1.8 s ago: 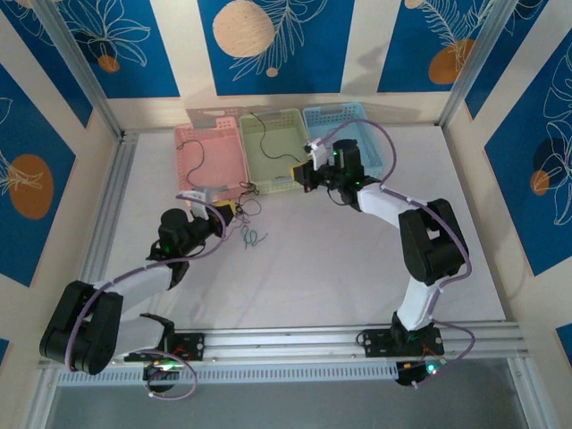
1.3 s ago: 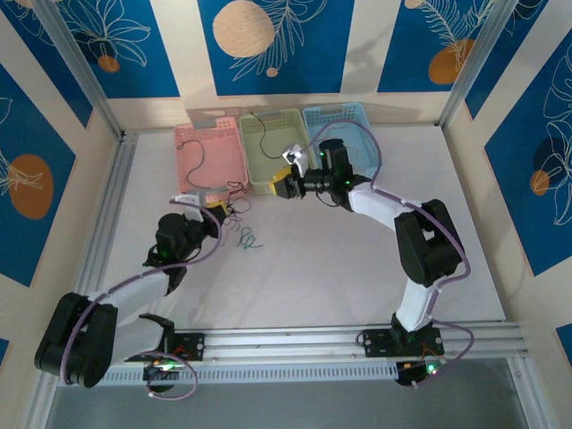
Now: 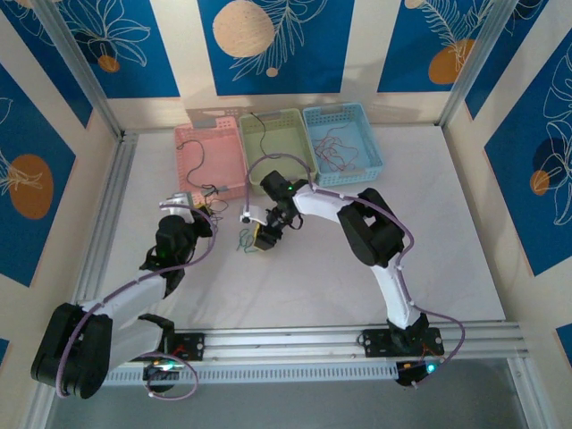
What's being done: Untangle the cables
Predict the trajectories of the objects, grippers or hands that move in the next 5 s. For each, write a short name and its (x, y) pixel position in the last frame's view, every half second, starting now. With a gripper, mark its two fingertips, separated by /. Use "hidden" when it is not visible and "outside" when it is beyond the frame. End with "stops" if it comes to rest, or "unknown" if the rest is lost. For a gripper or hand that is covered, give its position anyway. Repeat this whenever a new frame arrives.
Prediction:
green cable: (247, 240) (247, 240) (248, 240) (248, 240) (247, 239) (253, 229) (275, 186) (273, 178) (268, 184) stops
black cable: (213, 198) (213, 199) (213, 199) (213, 199) (213, 199) (221, 202) (252, 206) (273, 234) stops
tangled black cables: (214, 212) (214, 212) (214, 213) (214, 213) (214, 213) (221, 216) (248, 219) (265, 240) stops
robot's left gripper: (202, 205)/(203, 205) (202, 206)/(203, 206) (202, 207)/(203, 207) (202, 207)/(203, 207) (202, 207)/(203, 207) (204, 208)/(204, 208) (240, 209)/(241, 209) (251, 211)/(266, 220) (245, 189)/(260, 195) (255, 189)/(264, 191) (251, 193)/(262, 195)
robot's right gripper: (255, 247)/(256, 238) (255, 248)/(256, 239) (252, 237)/(253, 226) (251, 247)/(251, 237) (249, 252)/(249, 241) (252, 247)/(252, 247) (275, 201)/(275, 201) (270, 194)/(271, 193) (265, 202)/(265, 201) (265, 203)/(265, 203) (265, 207)/(265, 206)

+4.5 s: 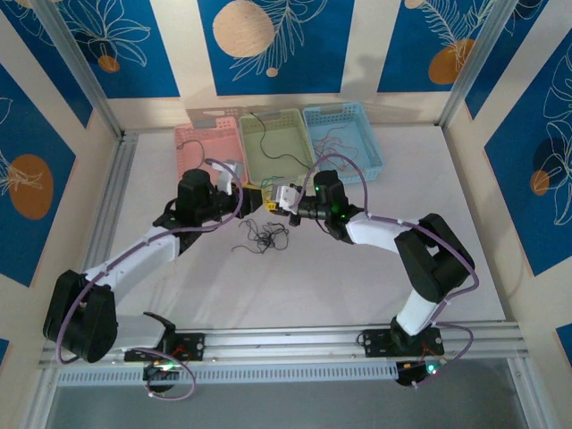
green cable: (268, 184) (267, 186) (267, 186) (261, 185) (247, 182) (233, 178) (220, 173) (206, 151) (211, 147) (213, 157) (213, 167)
robot's left gripper: (255, 188)/(264, 191) (251, 193)/(262, 195) (256, 190)/(260, 191) (253, 187)/(254, 187) (236, 174)/(237, 174) (198, 167)/(198, 167) (193, 165)/(194, 165) (175, 139)/(175, 138) (188, 121)/(188, 121) (181, 150)/(203, 144) (195, 193)/(212, 190)
robot's right gripper: (265, 203)/(265, 203) (265, 206)/(265, 206) (265, 207)/(265, 207) (263, 208)/(263, 207) (260, 204)/(260, 203) (261, 195)/(261, 194) (264, 200)/(267, 189) (274, 190)/(281, 178) (274, 191)/(280, 179) (271, 195)/(276, 183) (264, 214)/(265, 202)

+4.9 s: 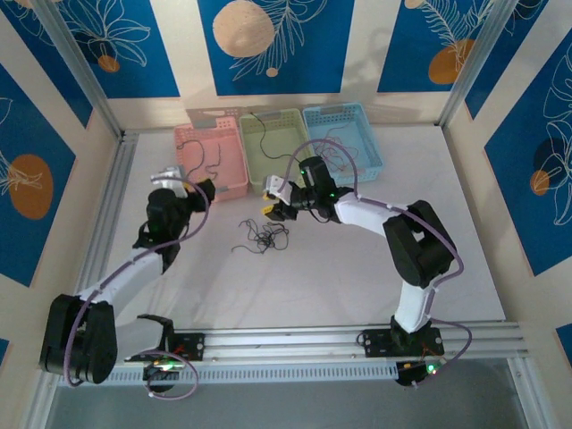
black cable: (270, 235) (270, 235) (269, 233) (269, 220) (268, 210) (265, 213) (261, 210) (253, 204) (242, 195) (237, 195) (237, 202)
tangled black cables: (262, 238) (262, 238) (261, 236) (264, 230) (267, 226) (265, 230) (259, 230) (246, 228) (227, 226) (219, 228) (217, 232)
robot's left gripper: (188, 181)/(207, 178) (207, 201)/(222, 201) (209, 201)/(223, 201) (227, 207)/(240, 209) (246, 208)/(257, 215) (256, 201)/(262, 204) (257, 199)/(257, 199) (231, 193)/(232, 193) (211, 196)/(211, 196) (202, 202)/(202, 202) (204, 204)/(205, 203)
robot's right gripper: (263, 210)/(265, 198) (271, 229)/(273, 219) (271, 227)/(272, 221) (276, 210)/(276, 209) (266, 195)/(267, 194) (264, 195)/(264, 195) (265, 194)/(265, 194) (281, 180)/(281, 180) (278, 185)/(278, 185) (283, 187)/(287, 179) (263, 208)/(266, 196)

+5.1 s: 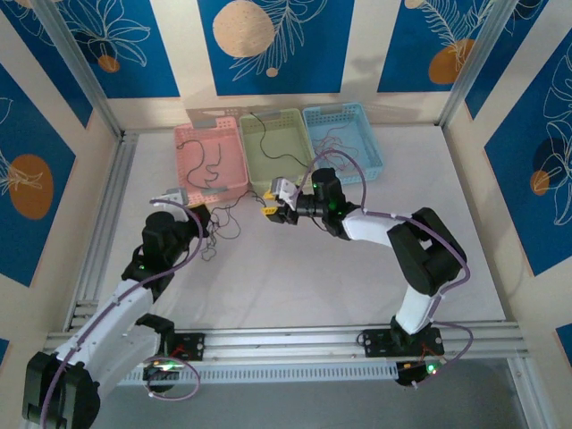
black cable: (237, 203) (239, 205) (243, 202) (248, 196) (250, 196) (248, 206) (240, 208) (238, 204) (240, 200) (242, 200) (234, 191)
tangled black cables: (217, 232) (220, 233) (219, 233) (218, 231) (220, 235) (223, 236) (228, 228) (233, 221) (239, 220) (242, 224) (211, 217)
robot's left gripper: (205, 204)/(205, 204) (210, 206)/(211, 206) (211, 207)/(212, 207) (200, 207)/(201, 207) (206, 207)/(206, 207) (215, 208)/(215, 208) (218, 207)/(219, 207) (206, 205)/(229, 208) (224, 211)/(244, 215) (242, 208)/(247, 209) (212, 199)/(213, 199)
robot's right gripper: (262, 209)/(265, 197) (256, 208)/(259, 196) (257, 202)/(257, 201) (295, 163)/(295, 163) (305, 162)/(313, 157) (253, 207)/(257, 192) (254, 215)/(256, 204) (262, 199)/(262, 197) (263, 202)/(263, 201) (262, 202)/(262, 200) (269, 191)/(270, 190)

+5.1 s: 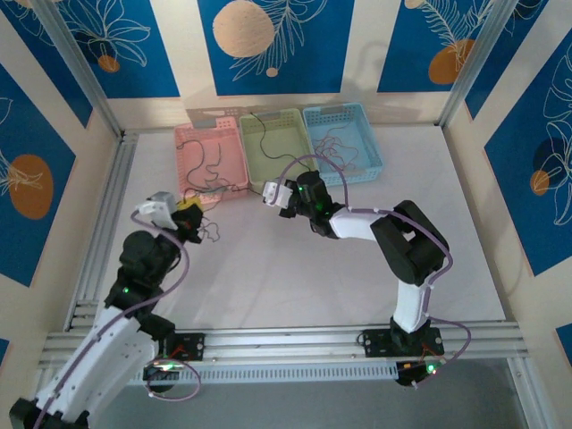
black cable: (232, 189) (265, 171) (284, 130) (277, 140) (270, 150) stops
tangled black cables: (204, 214) (208, 217) (225, 228) (226, 227) (226, 225) (227, 226) (229, 227) (232, 228) (246, 231) (262, 213) (268, 208)
robot's left gripper: (198, 198)/(199, 198) (207, 211)/(208, 211) (219, 214)/(220, 214) (219, 213)/(220, 214) (219, 214)/(220, 214) (222, 215)/(223, 215) (228, 215)/(229, 215) (232, 216)/(233, 216) (226, 215)/(242, 220) (219, 213)/(238, 217) (237, 211)/(252, 211)
robot's right gripper: (272, 191)/(272, 190) (281, 184)/(282, 183) (284, 124)/(285, 124) (271, 128)/(272, 128) (273, 146)/(283, 143) (280, 157)/(286, 149) (250, 223)/(249, 210) (242, 222)/(241, 211) (246, 214)/(246, 213) (266, 176)/(266, 176) (276, 171)/(276, 170)

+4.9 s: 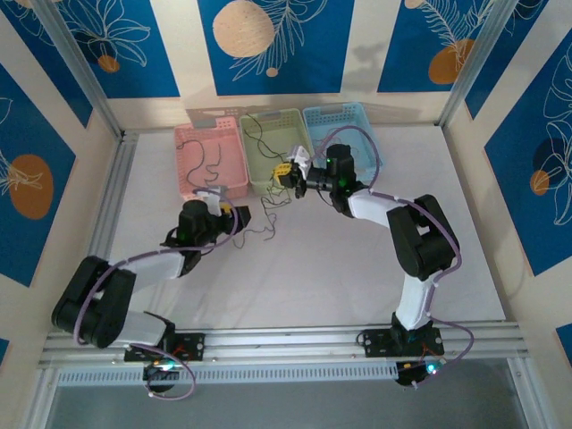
tangled black cables: (267, 209) (271, 201) (271, 200) (271, 200) (259, 201) (243, 212) (238, 219) (239, 218) (238, 211) (237, 202) (236, 197)
robot's left gripper: (233, 207)/(249, 207) (259, 198)/(273, 203) (270, 192)/(282, 201) (277, 192)/(278, 193) (241, 188)/(242, 188) (230, 199)/(230, 200) (231, 199)/(231, 199) (230, 191)/(230, 191) (229, 183)/(230, 183) (226, 182)/(226, 182) (190, 204)/(190, 204)
robot's right gripper: (273, 172)/(273, 171) (281, 167)/(281, 166) (283, 166)/(284, 166) (282, 166)/(283, 166) (281, 167)/(285, 161) (274, 174)/(283, 160) (271, 181)/(277, 166) (259, 215)/(256, 196) (254, 226)/(250, 210) (253, 210)/(253, 209) (298, 164)/(298, 164)

